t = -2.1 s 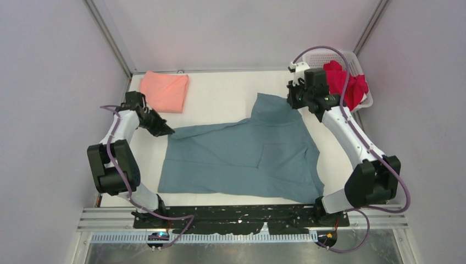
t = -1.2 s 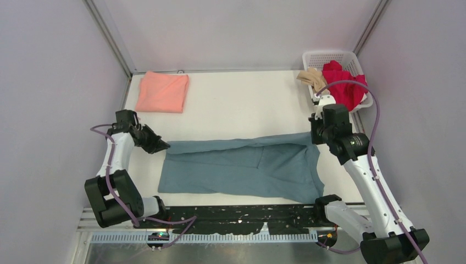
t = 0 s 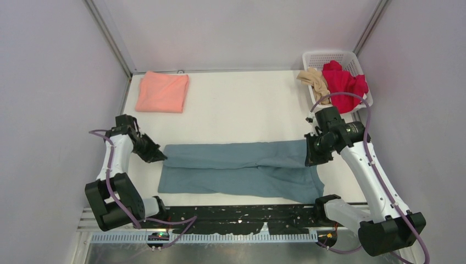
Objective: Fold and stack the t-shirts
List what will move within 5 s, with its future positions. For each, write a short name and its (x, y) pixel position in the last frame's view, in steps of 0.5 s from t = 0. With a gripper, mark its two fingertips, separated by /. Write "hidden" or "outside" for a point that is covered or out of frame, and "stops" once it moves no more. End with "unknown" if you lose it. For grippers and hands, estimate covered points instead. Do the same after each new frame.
blue-grey t-shirt: (242, 170) (242, 170) (242, 170) (233, 154) (227, 140) (228, 137) (234, 138) (233, 137) (233, 137) (233, 137) (232, 132)
robot's left gripper: (165, 158)/(165, 158) (153, 169)/(168, 152) (181, 151)/(198, 140) (186, 170)/(203, 158) (197, 177)/(213, 164) (234, 177)/(250, 165) (237, 171)/(256, 163) (206, 181)/(226, 179) (213, 199)/(223, 197) (219, 198)/(219, 198) (220, 189)/(220, 188)
robot's right gripper: (306, 164)/(307, 164) (295, 182)/(317, 184) (277, 175)/(297, 181) (273, 163)/(291, 173) (255, 104)/(270, 111) (231, 87)/(244, 93) (229, 74)/(242, 81) (258, 98)/(276, 99) (264, 186)/(281, 184) (261, 192)/(270, 192) (263, 186)/(264, 186)

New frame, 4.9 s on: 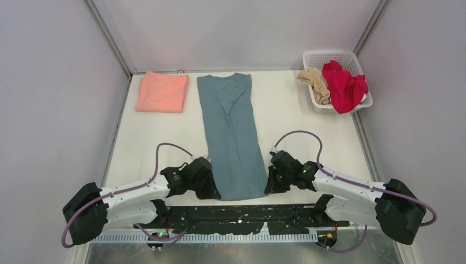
blue-grey t-shirt: (233, 137) (230, 120) (229, 113) (229, 112) (229, 112) (229, 112) (229, 112) (232, 121) (236, 137) (239, 141) (239, 137)
robot's left gripper: (219, 196)/(220, 196) (217, 154)/(218, 153) (212, 124)/(213, 124) (208, 125)/(213, 121) (199, 152)/(216, 142) (210, 157)/(217, 152) (214, 156)/(217, 154) (214, 156)/(215, 156) (210, 163)/(211, 163) (220, 136)/(220, 135) (217, 123)/(217, 122)
robot's right gripper: (266, 192)/(266, 192) (256, 149)/(256, 149) (251, 115)/(251, 115) (247, 109)/(253, 111) (254, 130)/(271, 133) (257, 141)/(267, 144) (257, 141)/(264, 144) (260, 151)/(260, 151) (264, 170)/(264, 170) (268, 143)/(269, 144) (267, 122)/(268, 122)

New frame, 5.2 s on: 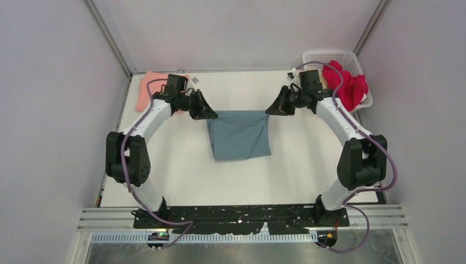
blue-grey t-shirt: (239, 135) (238, 132) (236, 131) (234, 131) (235, 132) (235, 132) (233, 133) (233, 133) (233, 133) (225, 128) (201, 109)
robot's left gripper: (216, 116)/(217, 116) (212, 116)/(212, 116) (208, 118)/(208, 117) (198, 113)/(214, 102) (226, 150)/(241, 143) (212, 155)/(226, 146) (202, 120)/(216, 112) (200, 138)/(215, 129) (213, 136)/(217, 133) (205, 122)/(206, 121) (181, 93)/(182, 93)
robot's right gripper: (267, 112)/(268, 113) (262, 108)/(262, 108) (257, 104)/(259, 106) (248, 96)/(262, 102) (246, 127)/(258, 133) (256, 131)/(268, 138) (250, 103)/(263, 105) (247, 114)/(262, 115) (252, 115)/(268, 116) (260, 114)/(276, 115) (263, 112)/(279, 114)

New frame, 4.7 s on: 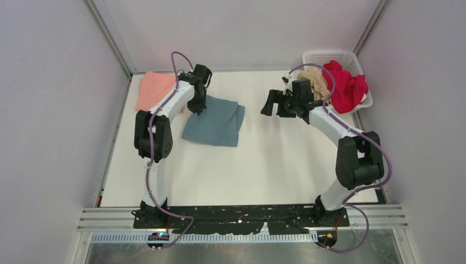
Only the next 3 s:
blue-grey t-shirt: (215, 122) (187, 96) (178, 83) (175, 70) (170, 83) (165, 86) (165, 88)
robot's left gripper: (197, 113)/(197, 113) (172, 81)/(173, 81) (164, 67)/(165, 68) (159, 59)/(160, 59) (160, 72)/(161, 72) (149, 75)/(154, 75) (140, 72)/(160, 70)

